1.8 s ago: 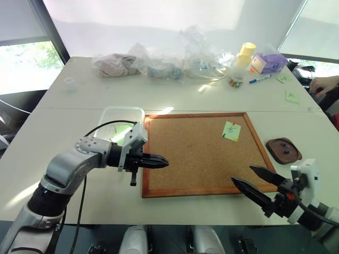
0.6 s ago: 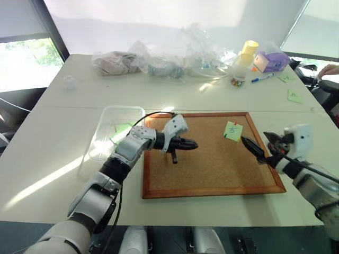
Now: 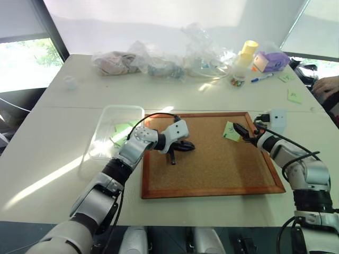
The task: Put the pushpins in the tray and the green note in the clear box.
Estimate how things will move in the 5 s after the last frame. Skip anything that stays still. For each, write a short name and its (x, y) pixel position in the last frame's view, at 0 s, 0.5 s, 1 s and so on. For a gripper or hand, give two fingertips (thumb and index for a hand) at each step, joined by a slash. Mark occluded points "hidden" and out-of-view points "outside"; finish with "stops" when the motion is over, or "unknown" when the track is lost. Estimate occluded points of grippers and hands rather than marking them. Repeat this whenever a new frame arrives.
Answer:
red pushpin: (235, 123) hidden (234, 124) (235, 122) (243, 117) (281, 140) (287, 146) (287, 147) (288, 146) (288, 146) hidden
yellow pushpin: (239, 140) (237, 141) (237, 141) (237, 141) (238, 141) (238, 141) (239, 141) (239, 141) hidden (239, 140) (253, 134)
right gripper: (233, 123)/(255, 121) (226, 122)/(246, 117) (232, 123)/(235, 123) (234, 122)/(236, 121) (241, 116)/(244, 116) (279, 140)/(283, 139) (279, 145)/(294, 144) (263, 136)/(285, 134) (241, 134)/(262, 132) (235, 137)/(245, 136) (251, 132)/(254, 132)
human hand: (319, 97)/(313, 93) (322, 95)/(316, 91) (324, 96)/(318, 92) (324, 97)/(319, 93) (325, 97)/(319, 93) (326, 97)/(319, 93) (326, 98)/(320, 93) (327, 98)/(321, 94) (328, 99)/(322, 94) (328, 99)/(322, 94) (331, 100)/(324, 95)

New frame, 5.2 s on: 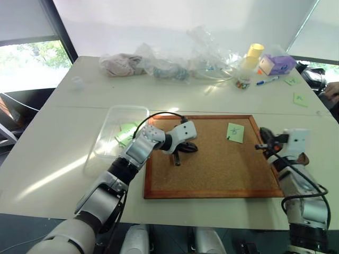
green paper note: (235, 133) (234, 132) (234, 132) (234, 132) (233, 132) (233, 132) (234, 132) (234, 132) (235, 132) (236, 130) (245, 122)
yellow pushpin: (262, 130) (285, 152) hidden hidden (282, 153) (282, 153) (282, 153) (283, 153) stops
green pushpin: (229, 138) (227, 137) (227, 137) (227, 137) (226, 137) (226, 137) (227, 137) (227, 137) (228, 137) (230, 134) (240, 125)
left gripper: (198, 149)/(197, 150) (197, 149)/(196, 150) (197, 149)/(196, 150) (197, 149)/(196, 150) (196, 148)/(195, 150) (196, 148)/(195, 150) (196, 149)/(195, 150) (197, 149)/(196, 150) (198, 149)/(197, 150) (198, 148)/(197, 150) (206, 139)/(204, 141)
right gripper: (260, 129)/(263, 128) (285, 150)/(289, 148) (282, 146)/(292, 146) (278, 141)/(295, 144) (258, 135)/(280, 137) (243, 135)/(257, 136) (228, 135)/(233, 135) (226, 137)/(228, 136) (226, 137)/(229, 136) (229, 134)/(232, 133) (238, 124)/(241, 123)

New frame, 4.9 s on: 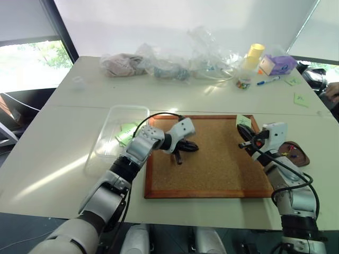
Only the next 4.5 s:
green paper note: (244, 123) (252, 114) (246, 113) (244, 112) (229, 123) (224, 134) (225, 138) (222, 136) (163, 99) (131, 124)
red pushpin: (291, 148) hidden hidden hidden hidden (288, 145) (272, 123) (269, 123) (269, 123) (271, 124)
green pushpin: (238, 126) (244, 121) (237, 120) (234, 122) (252, 116) (289, 146) (283, 146) (283, 146) hidden (286, 149)
left gripper: (199, 148)/(198, 149) (232, 106)/(229, 108) (251, 103)/(246, 106) (246, 107)/(244, 110) (231, 116)/(230, 119) (228, 129)/(226, 130) (230, 132)/(228, 134) (226, 130)/(225, 132) (166, 95)/(164, 97) (132, 114)/(130, 115)
right gripper: (237, 125)/(239, 124) (243, 121)/(246, 119) (236, 120)/(239, 118) (233, 122)/(235, 120) (250, 116)/(253, 114) (288, 146)/(291, 144) (286, 148)/(302, 147) (289, 144)/(311, 148) (231, 148)/(249, 135) (197, 152)/(212, 133)
human hand: (333, 102)/(326, 96) (333, 100)/(326, 94) (333, 100)/(326, 94) (333, 100)/(327, 94) (334, 101)/(328, 95) (328, 97)/(322, 92) (328, 97)/(322, 92) (329, 98)/(323, 93) (329, 98)/(323, 93) (331, 100)/(325, 95)

